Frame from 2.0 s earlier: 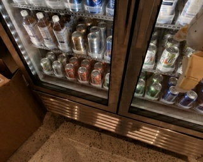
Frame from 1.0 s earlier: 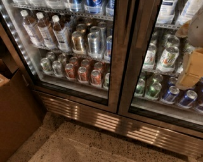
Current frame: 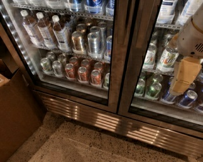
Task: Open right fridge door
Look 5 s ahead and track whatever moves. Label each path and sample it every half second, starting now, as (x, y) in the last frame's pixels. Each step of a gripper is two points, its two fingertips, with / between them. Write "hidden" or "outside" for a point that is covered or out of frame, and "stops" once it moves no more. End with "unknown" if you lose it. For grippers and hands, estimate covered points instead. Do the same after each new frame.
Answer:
robot gripper: (169, 45)/(172, 93) (170, 47)/(179, 92) (169, 46)/(183, 89) (166, 44)/(182, 87) (165, 45)/(181, 88) (165, 53)/(182, 101) (159, 57)/(176, 107) (149, 58)/(168, 109) (146, 59)/(165, 109) (147, 58)/(171, 110) (149, 56)/(171, 109)

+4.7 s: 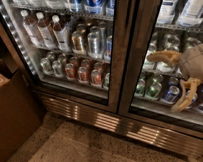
robot gripper: (147, 58)/(173, 110) (150, 56)/(170, 109) (152, 54)/(168, 108) (155, 53)/(167, 107) (158, 54)/(166, 107) (162, 54)/(165, 108) (166, 49)/(168, 105) (169, 40)/(171, 102) (173, 31)/(174, 98) (170, 23)/(170, 87) (170, 13)/(168, 71)

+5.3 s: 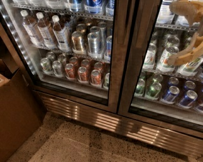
robot gripper: (170, 7)/(168, 61) (163, 16)/(162, 65) (156, 27)/(155, 72) (157, 27)/(156, 71) (154, 26)/(153, 70) (149, 24)/(148, 70) (145, 23)/(145, 70) (142, 22)/(143, 69) (138, 22)/(141, 69) (140, 26)/(142, 69) (141, 28)/(140, 65)

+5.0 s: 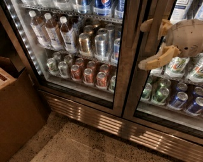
robot gripper: (141, 28)/(140, 65) (141, 27)/(138, 51) (138, 26)/(136, 42) (134, 24)/(134, 36) (130, 23)/(131, 33) (126, 22)/(128, 31) (123, 22)/(124, 29) (119, 21)/(120, 28) (114, 21)/(116, 26) (109, 21)/(111, 24) (108, 21)/(109, 23)

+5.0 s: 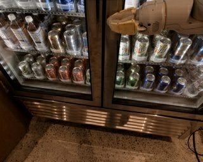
robot gripper: (108, 21)/(109, 23) (108, 22)/(109, 25) (108, 23)/(109, 26) (107, 18)/(109, 39) (108, 17)/(112, 47) (109, 16)/(111, 48) (114, 9)/(110, 48) (112, 11)/(109, 48) (111, 16)/(108, 51) (121, 15)/(115, 50) (124, 10)/(117, 43)

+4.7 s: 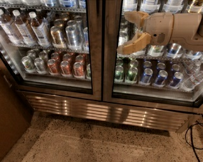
robot gripper: (125, 15)/(118, 50) (123, 8)/(116, 40) (120, 6)/(112, 37) (115, 6)/(108, 40) (110, 4)/(104, 43) (110, 5)/(104, 43) (109, 8)/(104, 44) (109, 11)/(103, 45) (108, 13)/(104, 46) (108, 15)/(104, 43) (109, 15)/(102, 36)

